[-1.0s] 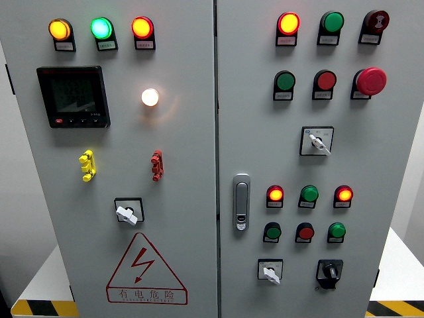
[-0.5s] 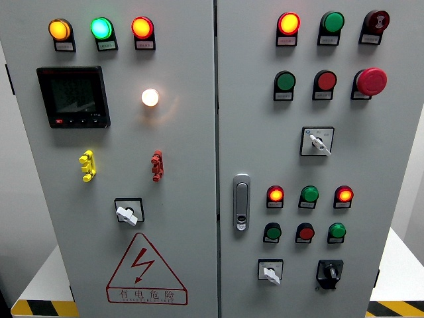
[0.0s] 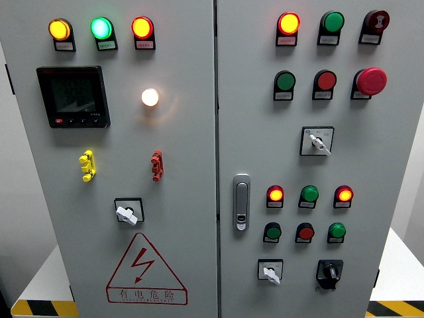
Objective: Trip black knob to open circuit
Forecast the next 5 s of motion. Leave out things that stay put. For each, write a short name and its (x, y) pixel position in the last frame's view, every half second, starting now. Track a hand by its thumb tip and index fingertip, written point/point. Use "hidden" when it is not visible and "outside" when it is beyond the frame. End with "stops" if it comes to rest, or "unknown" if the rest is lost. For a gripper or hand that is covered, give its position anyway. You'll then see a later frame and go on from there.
robot hand: outside outside outside outside outside (344, 317)/(350, 308) (340, 317)/(346, 300) (336, 313)/(341, 291) (333, 307)/(338, 286) (331, 305)/(336, 284) (329, 303)/(336, 281)

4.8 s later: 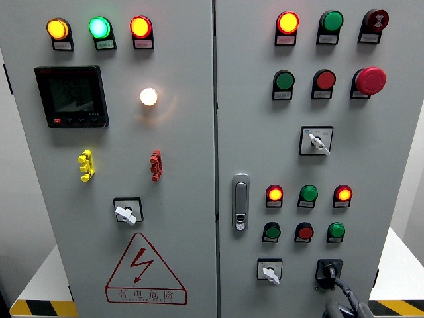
robot hand: (329, 302)/(336, 280) (327, 305)/(335, 284) (324, 305)/(333, 284) (321, 306)/(331, 285) (319, 306)/(329, 285) (318, 306)/(328, 285) (320, 306)/(329, 285) (323, 307)/(331, 287) (330, 310)/(336, 289) (342, 314)/(347, 297) (351, 317)/(357, 305)

